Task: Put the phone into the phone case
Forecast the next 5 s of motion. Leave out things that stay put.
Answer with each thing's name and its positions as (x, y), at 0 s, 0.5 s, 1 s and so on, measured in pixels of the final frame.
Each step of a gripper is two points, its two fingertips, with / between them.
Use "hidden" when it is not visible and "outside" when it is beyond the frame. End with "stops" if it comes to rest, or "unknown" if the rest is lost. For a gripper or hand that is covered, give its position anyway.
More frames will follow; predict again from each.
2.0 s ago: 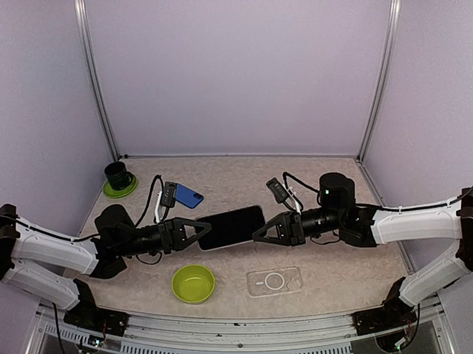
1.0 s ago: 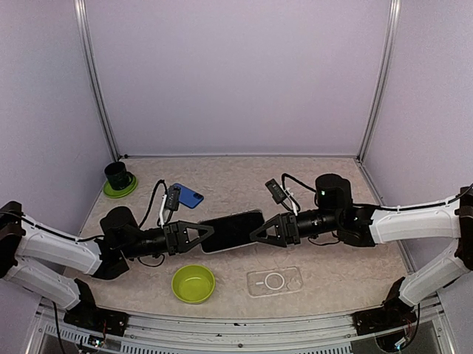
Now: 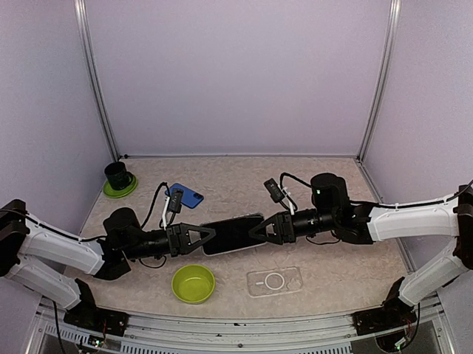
black phone in clear case: (234, 235) (234, 236) (236, 240) (236, 244) (236, 245) (238, 241) (255, 212) (281, 185) (262, 172) (242, 174) (241, 186)
robot's left gripper: (214, 232)/(215, 232) (215, 233)/(216, 233) (217, 237)/(218, 237) (219, 240)/(219, 240) (218, 239)/(218, 240) (216, 233)/(216, 235) (206, 217)/(208, 219) (198, 219)/(200, 220) (175, 213)/(177, 215) (151, 217)/(153, 218) (152, 220)/(155, 219)
robot's right gripper: (249, 234)/(252, 232) (248, 234)/(253, 230) (246, 238)/(252, 234) (243, 235)/(248, 231) (243, 236)/(245, 234) (245, 238)/(245, 237) (263, 205)/(264, 205) (294, 181)/(295, 182) (263, 161)/(264, 162) (248, 174)/(249, 175) (250, 178)/(253, 182)

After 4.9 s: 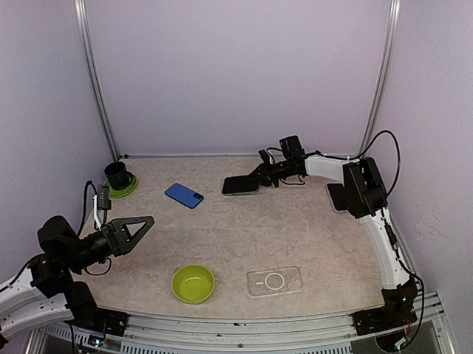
robot's left gripper: (150, 219)/(153, 219) (154, 221)/(158, 220) (152, 220)/(156, 219) (145, 225)/(154, 219) (131, 233)/(142, 221) (122, 223)/(139, 208) (117, 217)/(135, 202) (117, 212)/(134, 198) (115, 210)/(132, 196) (112, 208)/(128, 194) (110, 210)/(125, 196)
robot's right gripper: (249, 179)/(250, 181) (257, 169)/(263, 176) (260, 165)/(267, 174) (268, 184)/(283, 187) (237, 215)/(259, 203) (198, 201)/(218, 187) (191, 207)/(210, 193) (191, 208)/(210, 196) (188, 207)/(207, 195) (190, 210)/(206, 197) (191, 210)/(204, 199)

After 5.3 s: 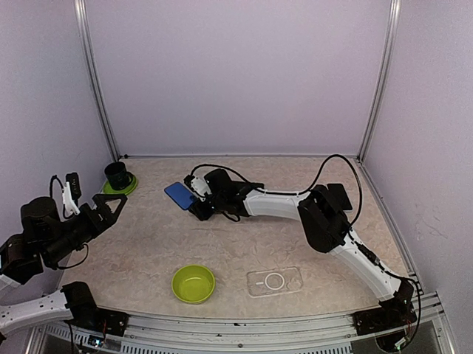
blue phone: (181, 196) (181, 196) (181, 196) (181, 196) (181, 196) (181, 196) (194, 199) (206, 203) (211, 206) (216, 206) (222, 209)
robot's left gripper: (110, 211)/(126, 197) (112, 206)/(132, 193) (117, 174)/(142, 157) (148, 162)/(171, 151) (168, 173)/(189, 165) (169, 184)/(190, 177) (172, 189)/(194, 184) (188, 194)/(210, 192) (197, 199)/(217, 198) (198, 203)/(218, 201) (201, 200)/(220, 198)
robot's right gripper: (190, 211)/(200, 201) (192, 208)/(207, 197) (198, 210)/(216, 200) (217, 214)/(240, 202) (240, 208)/(265, 196) (258, 192)/(285, 181) (258, 201)/(284, 190) (244, 223)/(265, 204) (224, 221)/(242, 202) (222, 223)/(238, 205) (225, 208)/(240, 192)

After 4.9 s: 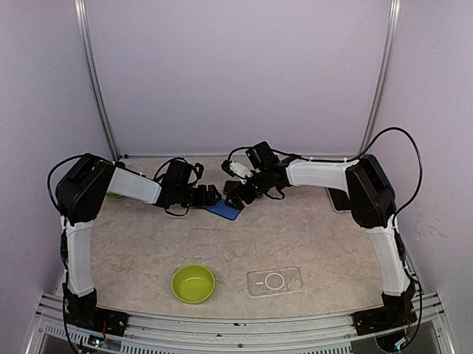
blue phone: (222, 209) (221, 209) (220, 209) (214, 211) (212, 216) (217, 230) (217, 232) (217, 231) (218, 230) (220, 231) (223, 230)
robot's left gripper: (200, 200)/(220, 198) (201, 200)/(221, 197) (200, 201)/(220, 197) (184, 204)/(206, 197) (171, 200)/(192, 191) (166, 200)/(187, 191) (171, 210)/(193, 203) (184, 232)/(205, 222) (196, 237)/(213, 223) (204, 235)/(214, 223) (208, 232)/(211, 227)
robot's right gripper: (226, 205)/(242, 188) (226, 216)/(240, 200) (224, 219)/(237, 202) (225, 220)/(233, 205) (226, 225)/(233, 211) (232, 241)/(239, 226) (232, 238)/(240, 226) (231, 237)/(239, 225) (231, 237)/(239, 225) (233, 239)/(241, 227) (234, 240)/(241, 228)

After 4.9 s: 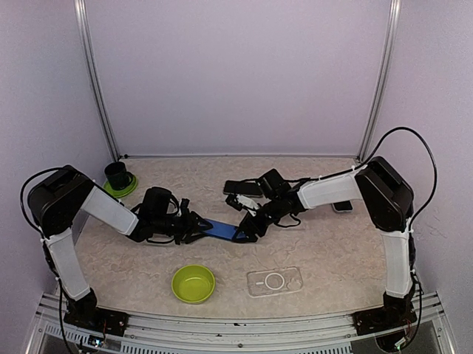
blue phone: (222, 230) (225, 228) (222, 221) (221, 219) (219, 216) (221, 215) (224, 219) (221, 227) (221, 229) (220, 232) (220, 234)
robot's left gripper: (207, 233)/(212, 226) (211, 225)/(212, 224) (209, 220)/(211, 218) (210, 217)/(212, 215) (207, 212)/(209, 208) (197, 203)/(209, 187) (185, 187)/(200, 179) (187, 195)/(199, 197) (192, 206)/(200, 212) (201, 213)/(204, 219) (209, 225)/(210, 227)
robot's right gripper: (234, 240)/(241, 228) (237, 240)/(243, 229) (232, 242)/(243, 221) (231, 237)/(241, 220) (234, 224)/(235, 221) (236, 224)/(237, 222) (241, 232)/(241, 231) (241, 240)/(241, 238) (242, 241)/(242, 240) (240, 244)/(239, 243) (239, 247)/(239, 246)

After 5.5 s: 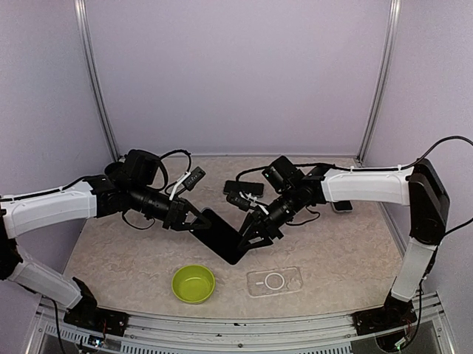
blue phone: (220, 236) (207, 218) (194, 201) (195, 201) (197, 201) (198, 201) (199, 207) (206, 217) (213, 223) (217, 225) (219, 224)
clear phone case with white ring: (275, 282) (275, 282) (275, 282) (275, 281) (272, 276) (254, 254) (237, 235) stops
robot's left gripper: (209, 224)/(209, 225) (186, 204)/(187, 204) (180, 194)/(181, 194) (182, 195)/(183, 195) (184, 195)/(185, 195) (184, 195)/(185, 195) (186, 200)/(187, 200) (193, 210)/(194, 210) (201, 216)/(202, 216) (205, 220)/(206, 219) (208, 217)/(209, 217)
robot's right gripper: (240, 248)/(238, 241) (259, 232)/(268, 221) (285, 249)/(298, 242) (293, 263)/(303, 259) (292, 268)/(294, 267) (280, 251)/(280, 251) (256, 227)/(259, 225) (257, 228)/(280, 218) (274, 218)/(300, 214) (270, 218)/(295, 214) (267, 223)/(291, 219)

